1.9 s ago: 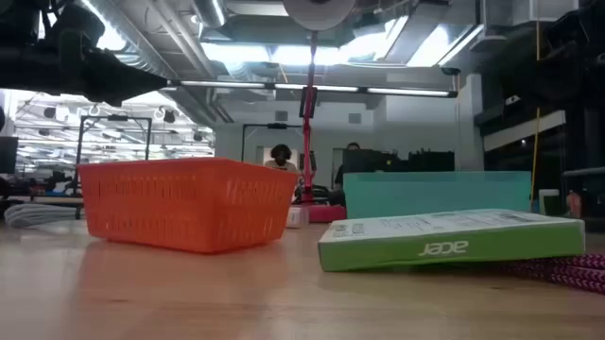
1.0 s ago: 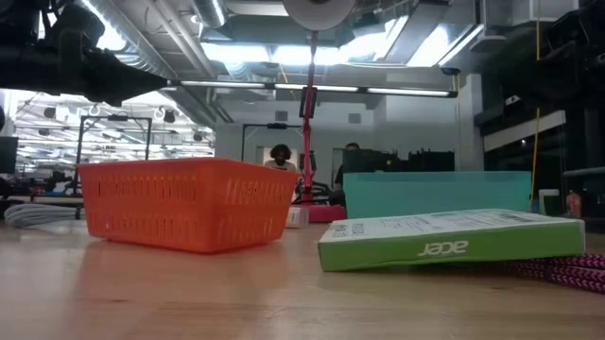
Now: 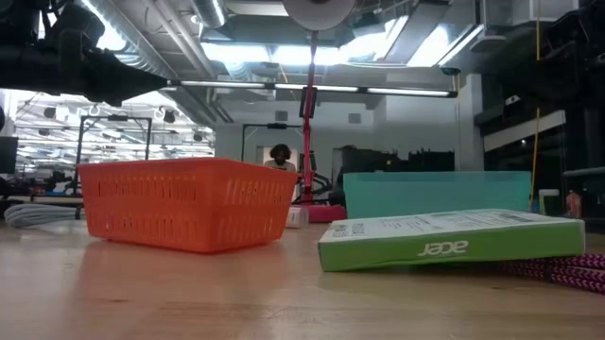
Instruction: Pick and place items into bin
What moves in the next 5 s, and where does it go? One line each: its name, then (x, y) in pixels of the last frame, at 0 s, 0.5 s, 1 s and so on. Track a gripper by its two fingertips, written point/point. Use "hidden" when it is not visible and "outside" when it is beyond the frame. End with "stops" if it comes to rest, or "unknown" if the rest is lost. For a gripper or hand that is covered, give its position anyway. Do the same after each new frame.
robot's left gripper: (165, 84)/(165, 84) (165, 84)/(165, 84) (165, 84)/(165, 84) (165, 84)/(165, 84) (165, 84)/(165, 84) (165, 84)/(165, 84) (165, 84)/(165, 84) (158, 75)/(158, 75) (161, 70)/(161, 70) (168, 66)/(168, 65) (194, 69)/(194, 69)
robot's right gripper: (497, 74)/(497, 74) (497, 74)/(497, 74) (497, 74)/(497, 74) (497, 74)/(497, 74) (497, 74)/(497, 74) (497, 74)/(497, 74) (497, 74)/(497, 74) (497, 73)/(497, 73) (489, 71)/(489, 71) (479, 66)/(479, 66) (465, 67)/(465, 67)

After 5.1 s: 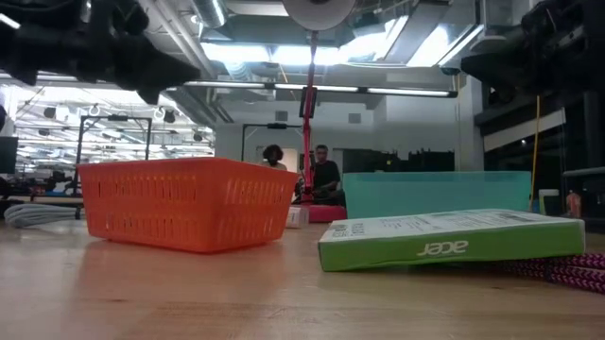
robot's left gripper: (201, 75)/(201, 75) (218, 86)/(218, 86) (218, 83)/(218, 83) (235, 90)/(235, 90) (267, 108)/(266, 109) (275, 108)/(274, 111) (274, 109)/(274, 112) (297, 124)/(297, 125) (311, 158)/(307, 160) (297, 181)/(293, 185) (296, 179)/(293, 186)
robot's right gripper: (461, 63)/(461, 63) (434, 77)/(434, 77) (405, 82)/(405, 82) (403, 86)/(403, 86) (400, 75)/(400, 75) stops

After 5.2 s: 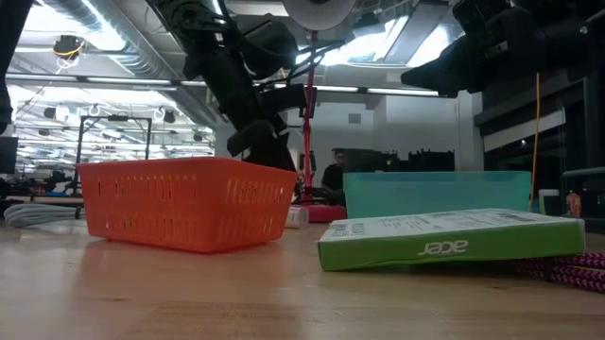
robot's left gripper: (295, 179)/(292, 186) (296, 179)/(291, 187) (293, 180)/(294, 186) (296, 176)/(298, 183) (295, 177)/(299, 182) (295, 180)/(297, 183) (293, 184)/(291, 186) (290, 205)/(286, 210) (284, 222)/(277, 229) (289, 223)/(282, 230) (282, 216)/(275, 221)

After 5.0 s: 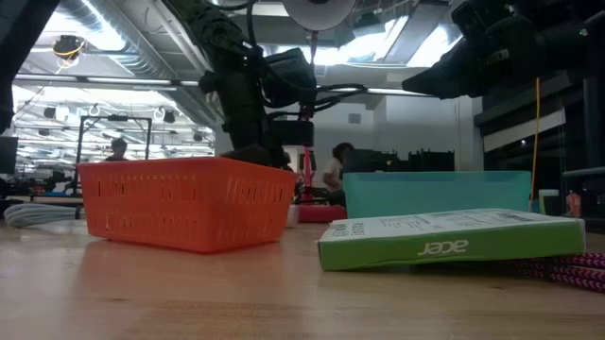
small white and pink box: (285, 216) (275, 183) (266, 150) (256, 116) (247, 106) (239, 97) (232, 91) (223, 100) (211, 113) hidden hidden
robot's left gripper: (282, 216)/(275, 221) (280, 184)/(274, 187) (276, 165)/(270, 164) (263, 121)/(258, 118) (251, 79)/(246, 73) (241, 91)/(238, 85) (241, 92)/(239, 87) (224, 115)/(224, 111) (199, 131)/(202, 130) (191, 163)/(194, 166) (186, 181)/(188, 187)
robot's right gripper: (402, 85)/(402, 85) (404, 90)/(404, 90) (406, 97)/(406, 97) (406, 99)/(406, 99) (406, 99)/(406, 99) (406, 97)/(406, 97) (405, 96)/(405, 96) (405, 96)/(405, 96) (401, 99)/(401, 99) stops

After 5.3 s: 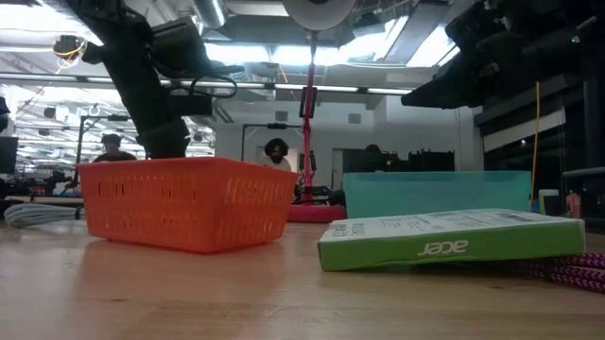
robot's left gripper: (185, 181)/(188, 187) (185, 182)/(188, 187) (182, 186)/(185, 192) (179, 192)/(182, 199) (182, 190)/(185, 198) (196, 163)/(198, 165) (205, 134)/(204, 134) (202, 101)/(202, 101) (199, 76)/(199, 76) (191, 76)/(191, 75) (172, 76)/(172, 76)
robot's right gripper: (401, 100)/(401, 100) (401, 100)/(401, 100) (401, 100)/(401, 100) (401, 100)/(401, 100) (401, 100)/(401, 100) (401, 100)/(401, 100) (402, 103)/(402, 103) (406, 111)/(406, 111) (404, 103)/(404, 103) stops

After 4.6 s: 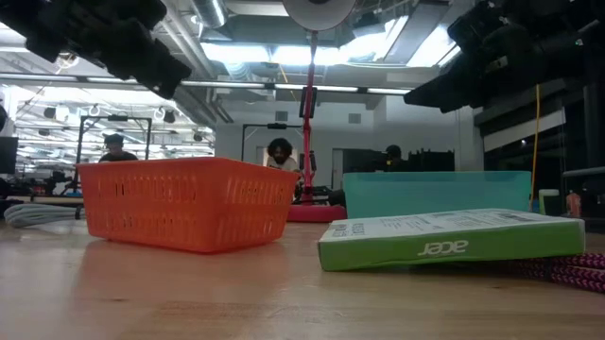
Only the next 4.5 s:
robot's left gripper: (187, 72)/(187, 72) (171, 65)/(170, 65) (167, 71)/(167, 71) (124, 129)/(124, 129) (119, 133)/(117, 132) (79, 177)/(75, 177) (77, 207)/(72, 209) (67, 214)/(60, 216) (64, 228)/(55, 235) (59, 217)/(58, 218)
robot's right gripper: (404, 98)/(404, 98) (405, 99)/(405, 99) (409, 110)/(409, 110) stops

